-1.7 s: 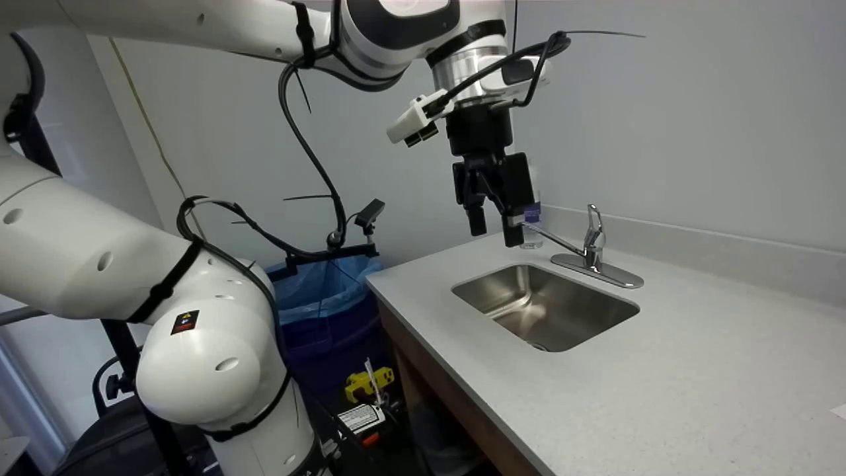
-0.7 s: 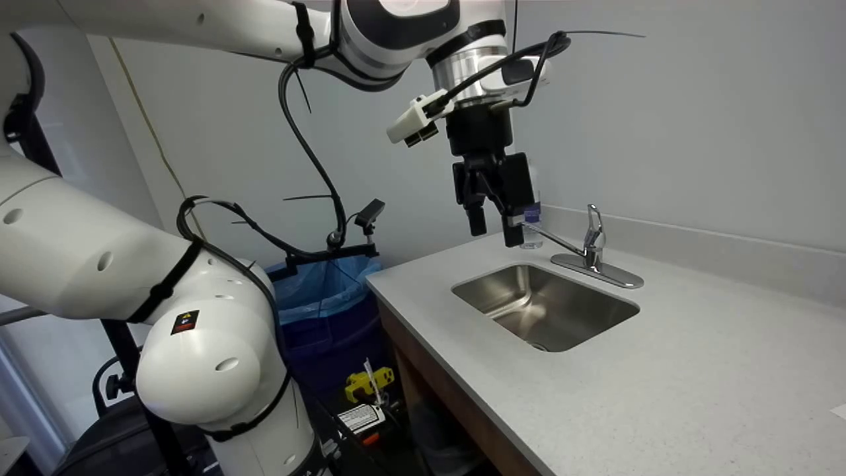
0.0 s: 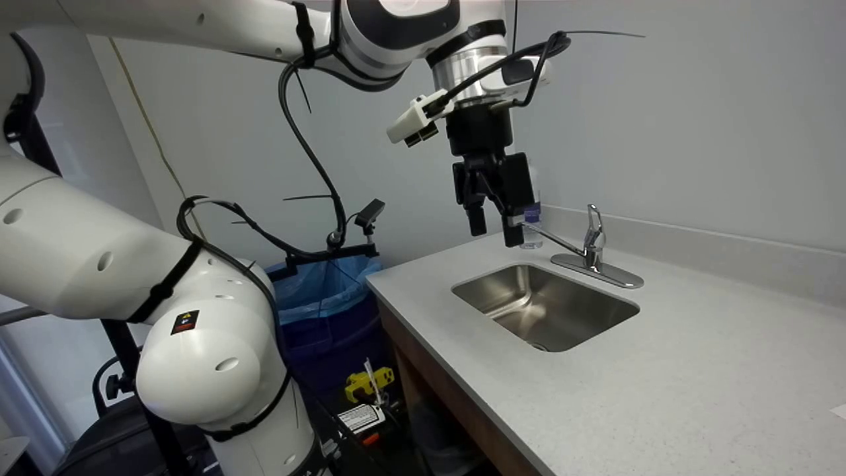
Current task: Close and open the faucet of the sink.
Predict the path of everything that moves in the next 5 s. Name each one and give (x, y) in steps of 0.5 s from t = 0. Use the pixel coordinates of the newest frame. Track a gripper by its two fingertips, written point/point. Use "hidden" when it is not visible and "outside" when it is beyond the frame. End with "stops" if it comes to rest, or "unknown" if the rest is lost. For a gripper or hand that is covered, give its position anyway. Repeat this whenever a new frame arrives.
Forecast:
gripper: (516, 245)/(483, 236) (516, 245)/(483, 236) (517, 247)/(483, 238) (525, 248)/(490, 239) (535, 234)/(500, 227) (559, 218)/(524, 213) (577, 211)/(544, 205) (580, 210)/(547, 203) (579, 212)/(546, 205) (573, 222)/(542, 215) (571, 221)/(543, 213)

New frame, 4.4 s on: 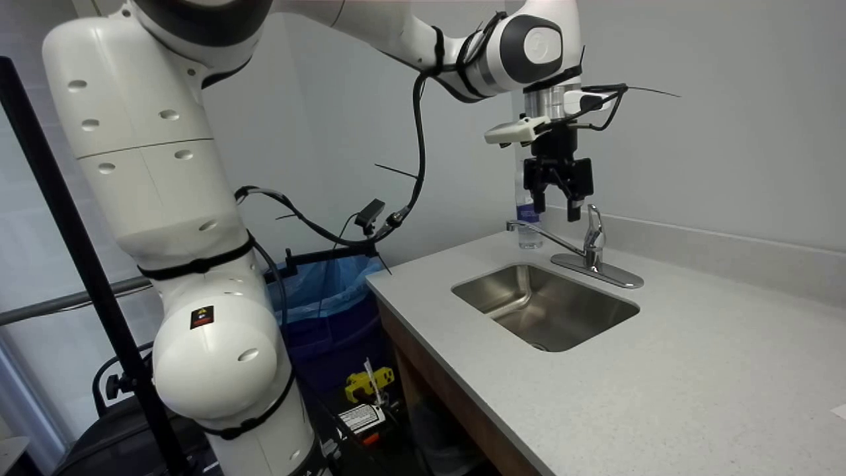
gripper: (574, 221)/(542, 214) (571, 222)/(542, 214) (577, 218)/(550, 209) (587, 213)/(563, 203) (606, 202)/(584, 192) (600, 201)/(580, 190) (592, 200)/(575, 188) (594, 199)/(577, 186) (594, 199)/(578, 186) (590, 206)/(575, 194) (588, 207)/(573, 196)

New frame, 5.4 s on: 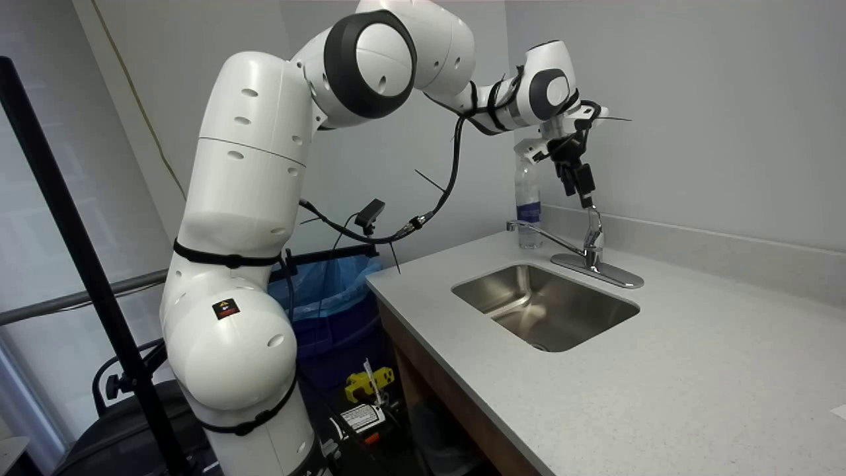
chrome faucet handle: (596, 222) (596, 222) (596, 222) (596, 222) (596, 222) (595, 224) (591, 229) (585, 236) stops
gripper: (588, 207)/(572, 196) (587, 207)/(572, 196) (597, 202)/(581, 190) (606, 208)/(590, 193) (609, 215)/(594, 199) (598, 218)/(586, 201) (587, 222)/(574, 206) (577, 238)/(564, 223) (585, 234)/(569, 219) (600, 222)/(583, 206) (590, 228)/(573, 213)

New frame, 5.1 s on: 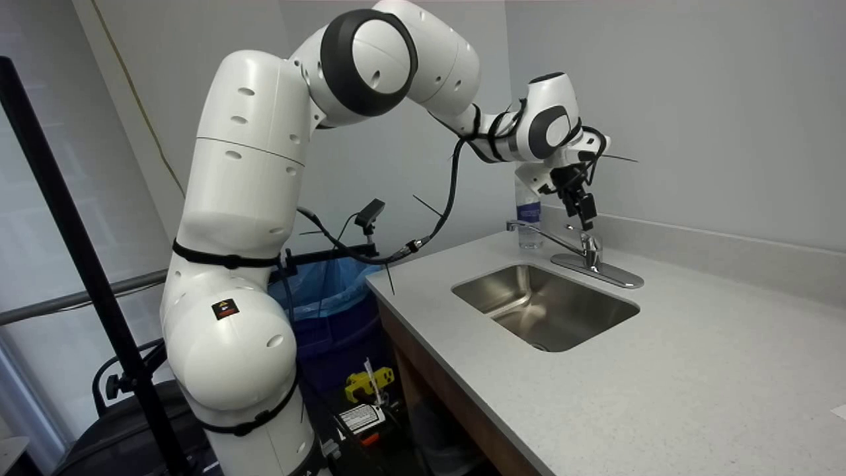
gripper: (588, 229)/(573, 216) (583, 228)/(578, 223) (578, 228)/(578, 228) (574, 234)/(574, 234) (578, 234)/(577, 233) (590, 228)/(589, 228) (597, 221)/(597, 221) (640, 206)/(640, 206) (625, 189)/(625, 188) (599, 174)/(599, 173) (585, 170)/(585, 170)

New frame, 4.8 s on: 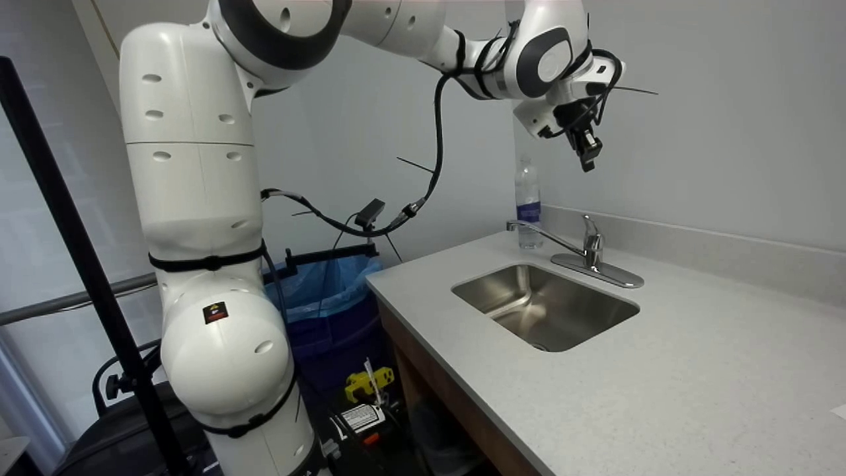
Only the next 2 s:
gripper: (590, 170)/(589, 170) (583, 172)/(580, 171) (585, 176)/(568, 164) (569, 174)/(542, 157) (562, 174)/(534, 158)

